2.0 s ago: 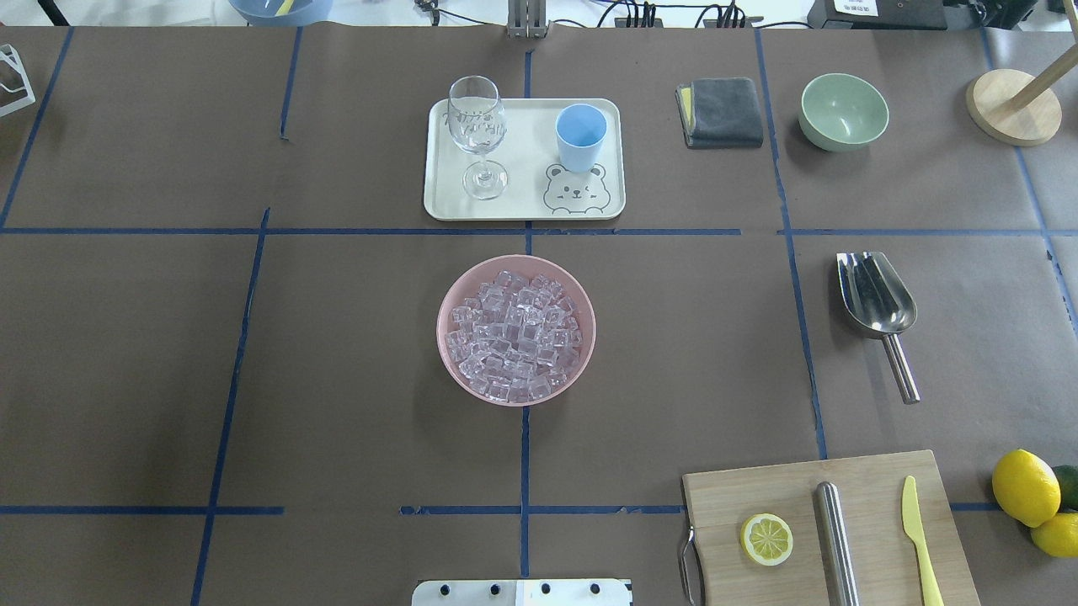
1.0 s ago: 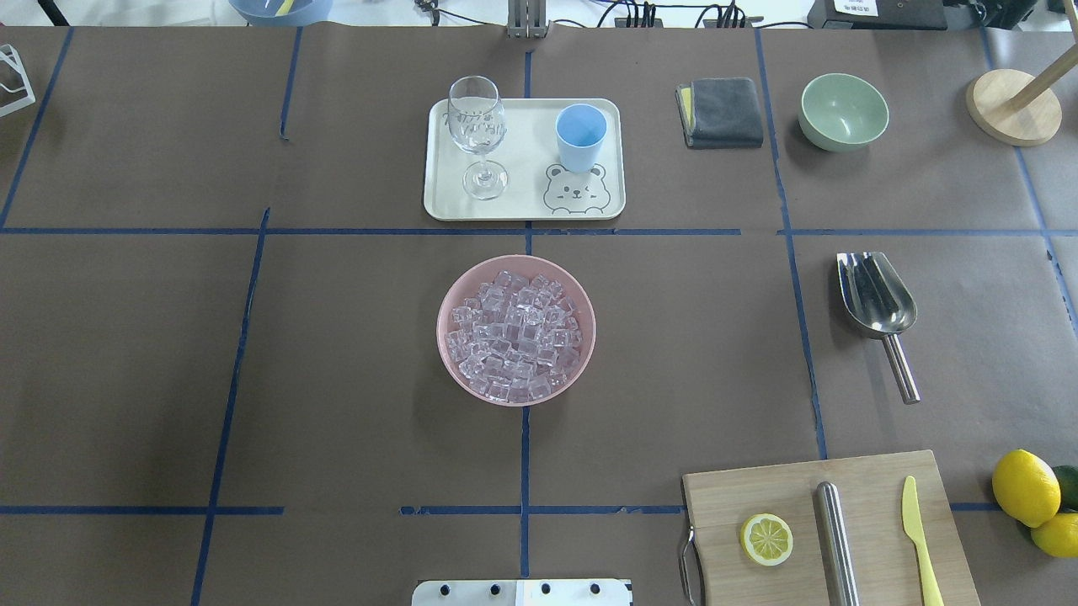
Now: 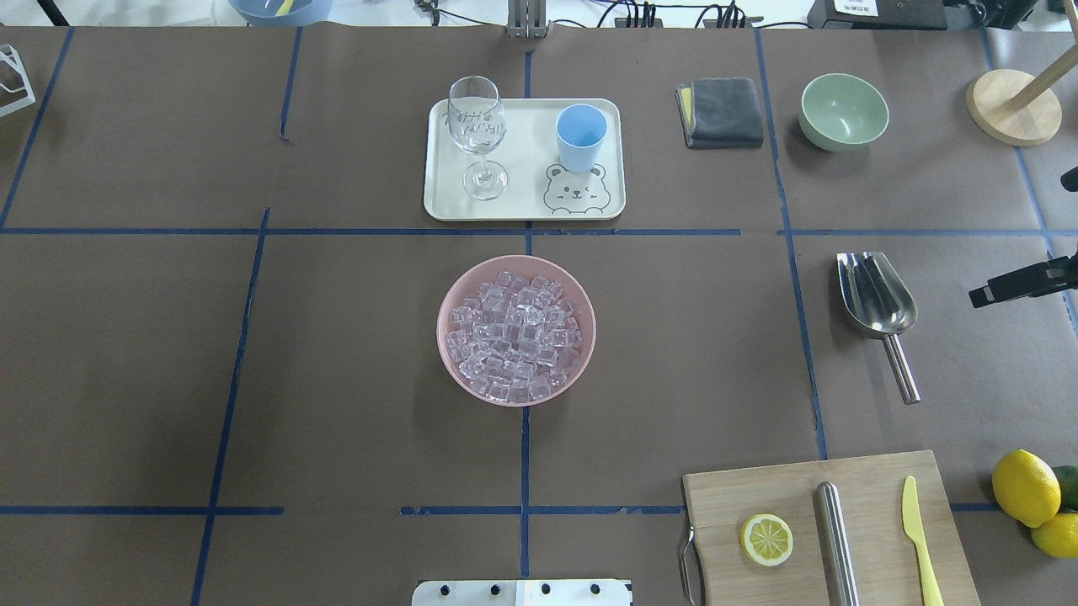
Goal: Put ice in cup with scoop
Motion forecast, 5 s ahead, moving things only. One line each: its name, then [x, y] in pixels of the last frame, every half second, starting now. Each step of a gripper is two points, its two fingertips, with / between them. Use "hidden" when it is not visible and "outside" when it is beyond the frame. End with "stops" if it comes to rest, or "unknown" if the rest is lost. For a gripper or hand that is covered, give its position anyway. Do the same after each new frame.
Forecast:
metal scoop: [878, 306] [878, 306] [878, 306] [878, 306] [878, 306] [874, 304] [867, 298] [822, 299] [761, 304] [700, 309] [658, 316]
robot's left gripper: outside [41, 219]/[65, 264] [142, 211]/[154, 268] [188, 202]/[200, 261] [202, 201]/[213, 261] [203, 200]/[214, 261] [246, 218]/[256, 279] [357, 275]/[362, 335] [413, 321]/[414, 381] [417, 324]/[417, 384] [421, 322]/[420, 381]
robot's right gripper: [969, 301]/[1019, 291] [912, 316]/[968, 315] [875, 354]/[937, 352] [865, 373]/[928, 372] [862, 383]/[921, 381] [874, 383]/[901, 382] [872, 377]/[887, 376] [850, 381]/[865, 378] [832, 398]/[844, 390] [770, 385]/[781, 374] [734, 388]/[746, 374]

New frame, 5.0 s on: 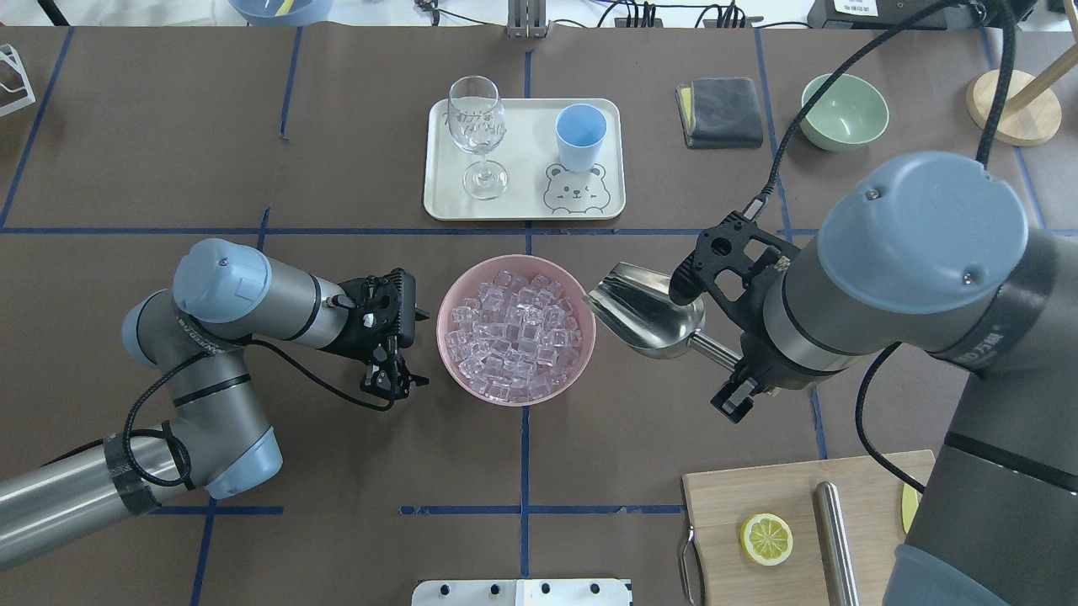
metal scoop: [657, 316] [632, 331] [607, 341] [590, 339] [585, 333] [582, 330] [579, 327] [578, 325] [555, 321] [556, 328] [585, 340]
robot's right gripper: [734, 389]/[746, 375] [719, 390]/[730, 375] [688, 380]/[698, 363] [673, 371]/[683, 354] [657, 353]/[666, 336] [656, 352]/[662, 334] [652, 357]/[658, 340] [672, 350]/[676, 332] [635, 340]/[640, 323] [636, 344]/[640, 328] [671, 359]/[675, 343]

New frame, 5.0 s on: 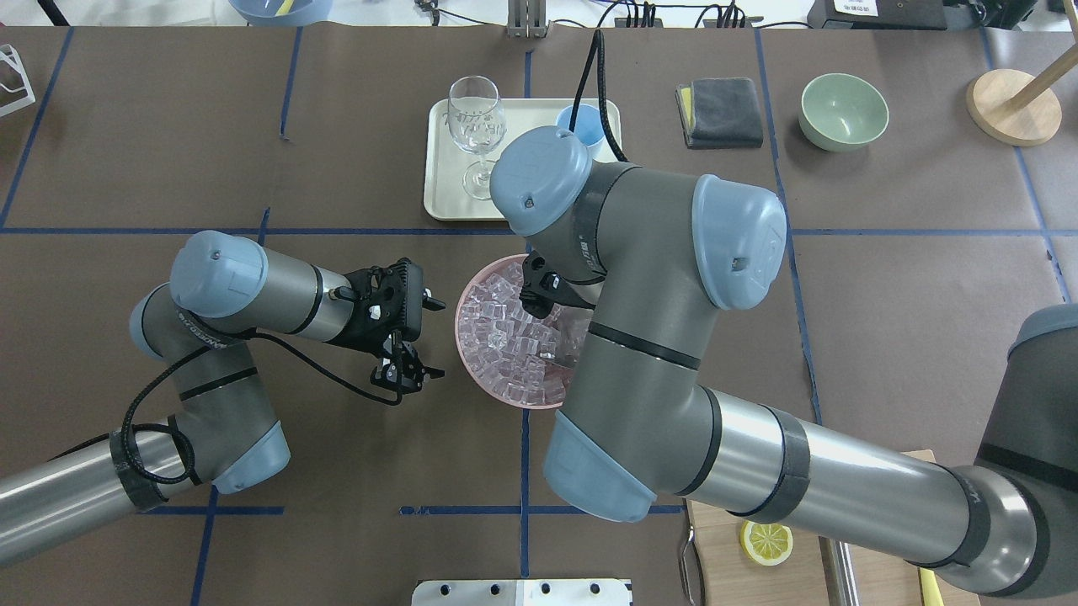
metal scoop: [586, 340] [583, 343] [569, 342] [556, 343] [548, 347] [537, 344] [534, 337] [528, 336] [514, 346] stops
pink bowl of ice: [534, 332] [532, 335] [517, 333] [507, 336] [497, 342] [491, 336] [489, 329] stops
robot's left gripper: [438, 312]/[436, 373] [435, 313]/[432, 375] [434, 311]/[431, 372] [432, 309]/[429, 370] [420, 302]/[415, 364] [418, 301]/[413, 362] [417, 299]/[412, 361] [417, 299]/[412, 360] [415, 295]/[411, 357] stops
robot's right gripper: [671, 359]/[675, 343] [658, 364]/[662, 349] [641, 366]/[645, 351] [628, 367]/[633, 353] [618, 373]/[623, 359] [602, 373]/[607, 359] [584, 366]/[590, 352] [587, 357]/[595, 343] [571, 383]/[579, 369] stops

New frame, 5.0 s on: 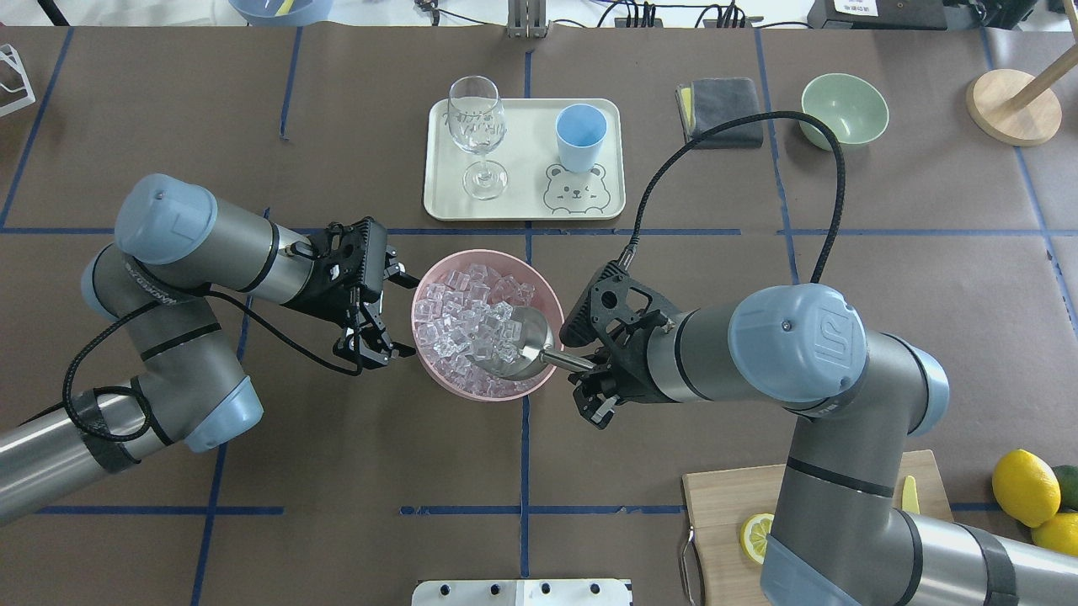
metal scoop: [517, 343] [522, 341] [517, 336] [508, 328] [505, 314] [524, 273] [561, 223] [590, 185] [615, 157] [628, 157] [633, 157]
pink bowl of ice: [488, 325] [469, 327] [460, 328] stops
robot's left gripper: [413, 289]/[408, 350] [394, 280]/[388, 342] [387, 275]/[382, 337] [386, 273]/[381, 335] [384, 270]/[379, 331] [344, 244]/[341, 305] [287, 220]/[287, 281] [275, 217]/[276, 278] stops
robot's right gripper: [573, 380]/[581, 367] [583, 383]/[591, 369] [578, 381]/[587, 369] [569, 379]/[578, 367] [561, 371]/[570, 359] [574, 331]/[584, 320] [628, 286]/[640, 278] [649, 230]/[663, 224] [644, 212]/[659, 206] [655, 202]/[670, 197] [659, 197]/[674, 193]

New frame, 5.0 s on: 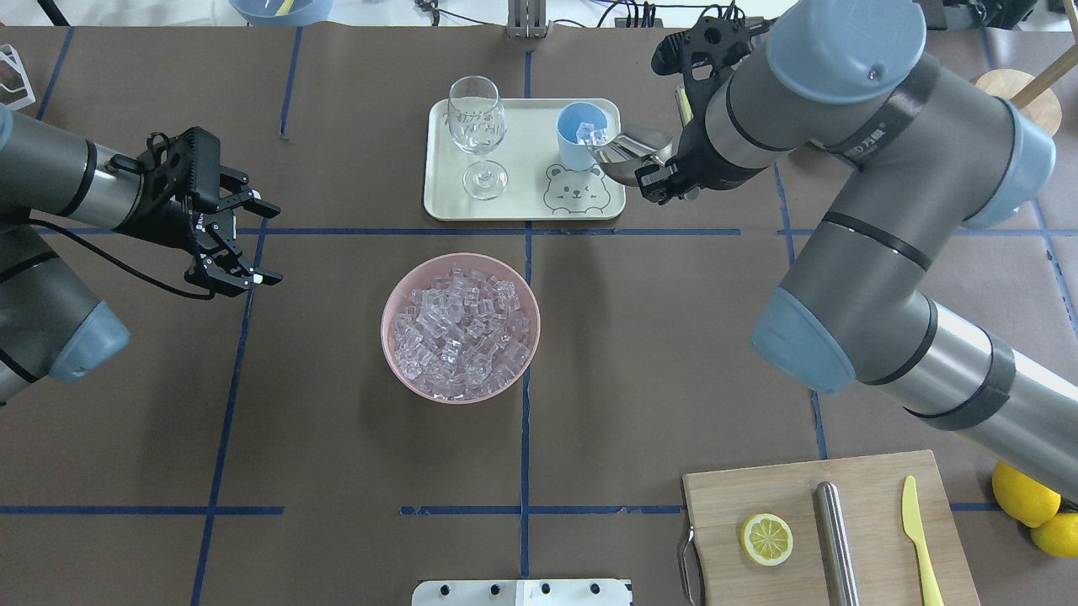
metal scoop: [633, 157] [635, 153] [705, 157] [799, 171] [880, 188] [912, 215] [872, 255] [869, 280] [872, 292] stops
robot's left gripper: [276, 219]/[277, 279] [276, 219]/[277, 280] [270, 210]/[272, 271] [261, 195]/[264, 257] [251, 183]/[256, 245] [245, 184]/[249, 246] [212, 184]/[218, 245] [159, 189]/[170, 247] [126, 182]/[140, 240] [94, 166]/[112, 223] [21, 153]/[55, 204]
robot's right gripper: [659, 197]/[674, 192] [658, 187]/[673, 182] [720, 190]/[736, 185] [846, 232]/[863, 231] [923, 253]/[939, 254] [927, 267]/[942, 268] [879, 318]/[894, 318] [871, 348]/[885, 348] [870, 355]/[884, 356] [854, 361]/[895, 362] [846, 381]/[907, 379]

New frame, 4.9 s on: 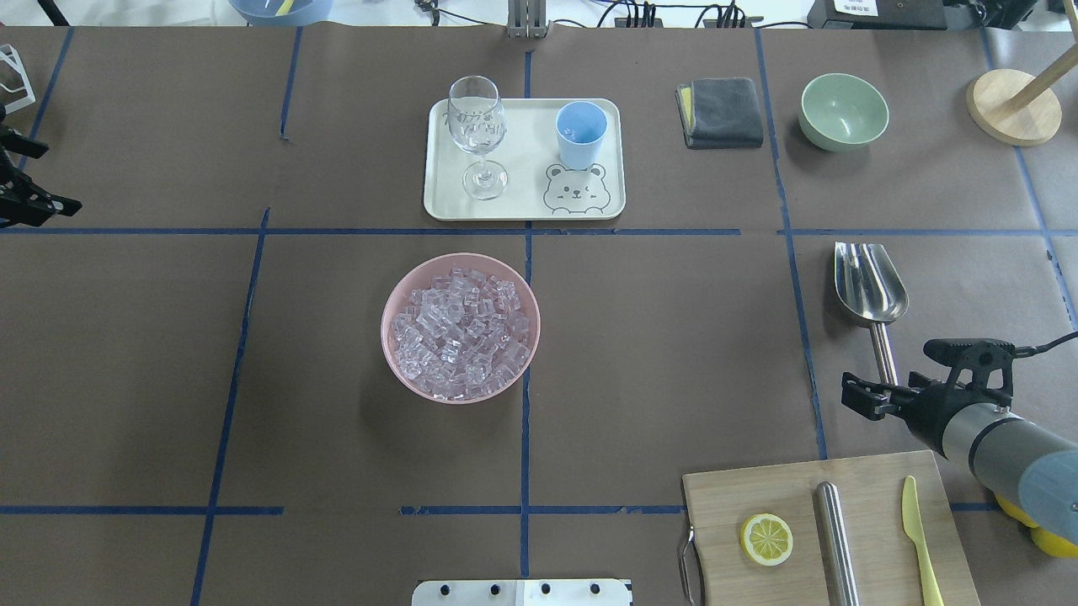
robot's left gripper: [44, 156]/[74, 209] outside outside outside outside outside outside outside outside outside outside
robot's right gripper: [844, 377]/[905, 376] [879, 362]/[940, 356] [978, 282]/[1041, 277] [1075, 247]/outside outside outside outside outside outside outside outside

